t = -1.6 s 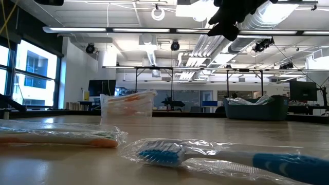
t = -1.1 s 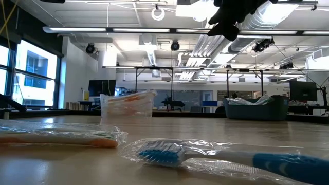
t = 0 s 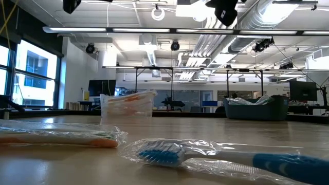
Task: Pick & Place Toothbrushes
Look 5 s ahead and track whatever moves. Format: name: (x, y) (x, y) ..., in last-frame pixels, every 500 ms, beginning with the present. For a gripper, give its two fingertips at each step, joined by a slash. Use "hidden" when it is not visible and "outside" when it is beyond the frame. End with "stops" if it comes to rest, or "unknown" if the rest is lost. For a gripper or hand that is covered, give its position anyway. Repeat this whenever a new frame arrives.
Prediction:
robot's left gripper: (115, 0)/outside outside outside outside outside (123, 5)/(123, 5) outside (111, 2)/(111, 2) (111, 2)/(111, 2) (111, 2)/(111, 2) (110, 5)/(110, 5)
robot's right gripper: outside/(206, 5) outside/(210, 1) (212, 10)/(212, 10) (212, 18)/(212, 18) (211, 20)/(211, 20) (208, 18)/(208, 18) outside (232, 14)/(232, 15) outside outside outside

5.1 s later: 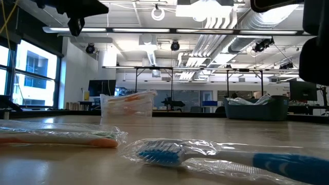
wrapped blue toothbrush: (311, 166) (311, 166) (311, 166) (298, 160) (246, 141) (207, 129) (196, 125) stops
robot's left gripper: (109, 9)/(109, 9) (106, 18)/(106, 18) (106, 20)/(106, 20) (105, 24)/(105, 24) (105, 24)/(105, 24) (103, 27)/(103, 27) (102, 30)/(102, 30) stops
robot's right gripper: outside outside outside outside (227, 143)/(228, 143) (196, 130)/(196, 130) (190, 101)/(190, 101) (193, 72)/(193, 72) (197, 77)/(201, 83) (199, 104)/(204, 107) (203, 128)/(208, 127)

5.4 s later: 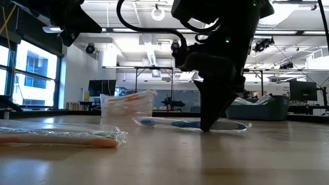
wrapped blue toothbrush: (192, 124) (182, 89) (172, 54) (164, 39) (154, 21) (150, 12) (149, 10) (149, 10) (149, 11) stops
robot's left gripper: (102, 30)/(102, 30) (102, 30)/(102, 30) (112, 26)/(112, 26) (120, 25)/(120, 25) (124, 24)/(124, 24) (137, 19)/(137, 19) (137, 20)/(137, 14) (139, 13)/(138, 6) (148, 4)/outside (148, 4)/outside (148, 2)/(148, 1)
robot's right gripper: (204, 129)/(206, 129) (201, 107)/(201, 107) (187, 55)/(187, 56) (173, 44)/(173, 44) (158, 29)/(158, 30) (154, 16)/(154, 17) (153, 15)/(153, 16) (153, 17)/(154, 18) (154, 20)/(154, 21) stops

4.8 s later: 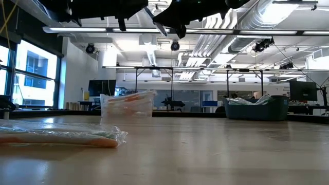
wrapped blue toothbrush: (150, 13) (149, 13) (141, 12) (132, 10) hidden hidden hidden hidden hidden hidden hidden
robot's left gripper: (148, 2)/(148, 1) (149, 2)/(149, 2) (146, 5)/(146, 5) (128, 6)/(128, 5) (88, 14)/(89, 13) (18, 17)/(19, 16) outside outside outside outside outside
robot's right gripper: (154, 21)/(155, 21) (155, 14)/(156, 22) (192, 14)/(193, 26) (199, 36)/(204, 43) (194, 61)/(199, 66) (192, 62)/(198, 67) (189, 60)/(195, 65) (187, 58)/(194, 63) stops

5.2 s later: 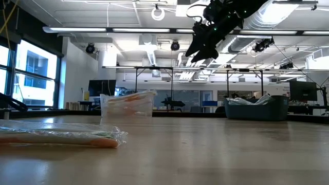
robot's left gripper: outside (42, 25)/(49, 14) (83, 37)/(88, 31) (108, 34)/(113, 28) (110, 36)/(114, 31) (109, 36)/(114, 31) (110, 36)/(114, 31) (110, 36)/(115, 31) (110, 36)/(115, 31) (112, 35)/(117, 29) (113, 33)/(118, 28)
robot's right gripper: (186, 56)/(191, 62) (186, 56)/(191, 62) (184, 54)/(190, 60) (184, 54)/(190, 60) (184, 53)/(189, 60) (183, 51)/(188, 59) (184, 43)/(188, 51) (190, 36)/(193, 44) (192, 20)/(195, 29) (198, 16)/(201, 26) (198, 24)/(201, 33)

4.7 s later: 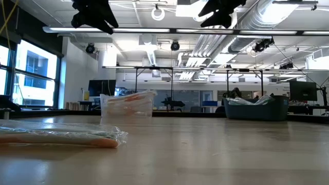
wrapped green toothbrush: (33, 132) (33, 132) (33, 132) (33, 132) (33, 132) (33, 132) (33, 131) (33, 129) (33, 129) (52, 127) (81, 124)
robot's left gripper: (113, 33)/(118, 28) (113, 33)/(118, 28) (114, 36)/(119, 30) (106, 55)/(108, 48) (76, 65)/(75, 56) (28, 86)/(22, 77) (24, 112)/(19, 106) (23, 134)/(15, 132) (29, 137)/(23, 137) (49, 135)/(46, 135) (97, 128)/(97, 128)
robot's right gripper: (199, 17)/(201, 27) (194, 29)/(198, 38) (193, 28)/(196, 38) (194, 32)/(198, 41) (197, 39)/(201, 45) (198, 40)/(202, 46) (199, 41)/(202, 46) (200, 43)/(204, 49) (201, 43)/(204, 49) (201, 43)/(205, 50) (210, 51)/(212, 57)

